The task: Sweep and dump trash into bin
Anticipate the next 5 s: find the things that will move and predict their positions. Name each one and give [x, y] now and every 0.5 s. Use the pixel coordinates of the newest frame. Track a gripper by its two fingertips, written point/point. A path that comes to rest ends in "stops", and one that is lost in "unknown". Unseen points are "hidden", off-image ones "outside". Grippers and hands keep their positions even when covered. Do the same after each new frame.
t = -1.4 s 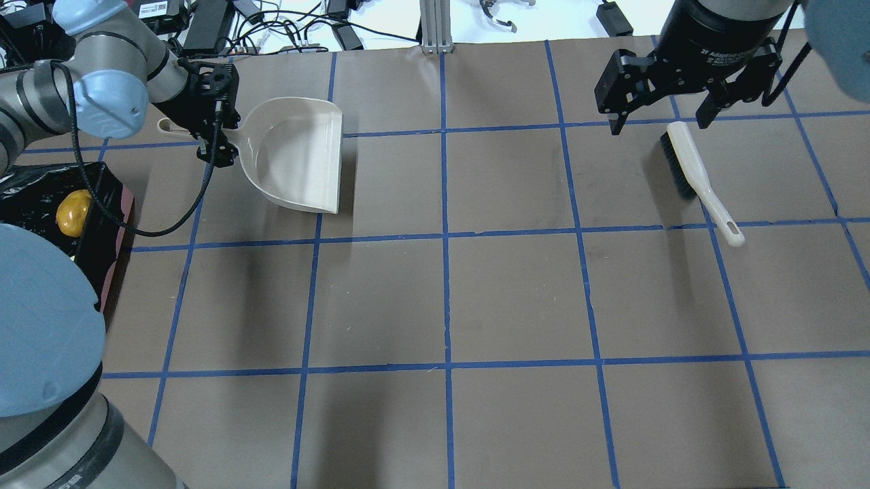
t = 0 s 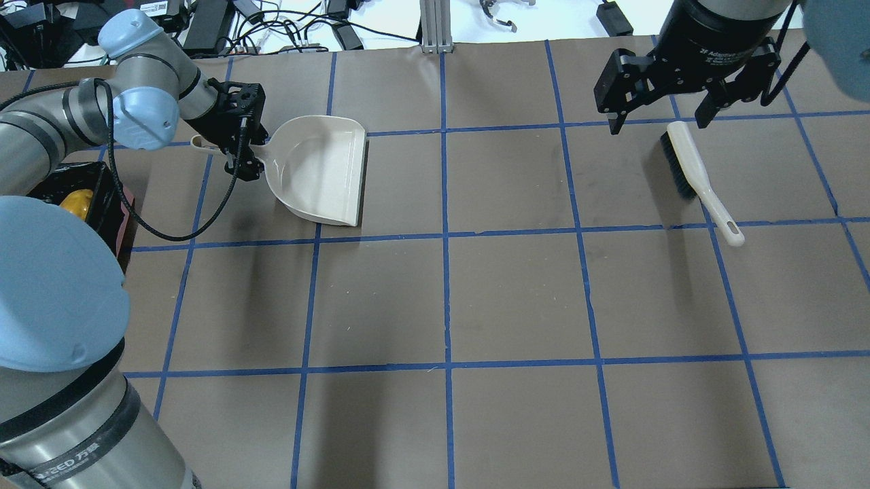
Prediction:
robot's left gripper: [272, 171]/[272, 174] [276, 171]/[275, 175] [276, 157]/[272, 185] [259, 126]/[259, 161] [235, 99]/[247, 134] [222, 91]/[250, 119] [200, 94]/[247, 111] [200, 113]/[263, 115] [205, 129]/[275, 123] [203, 133]/[274, 127] [204, 137]/[275, 131]

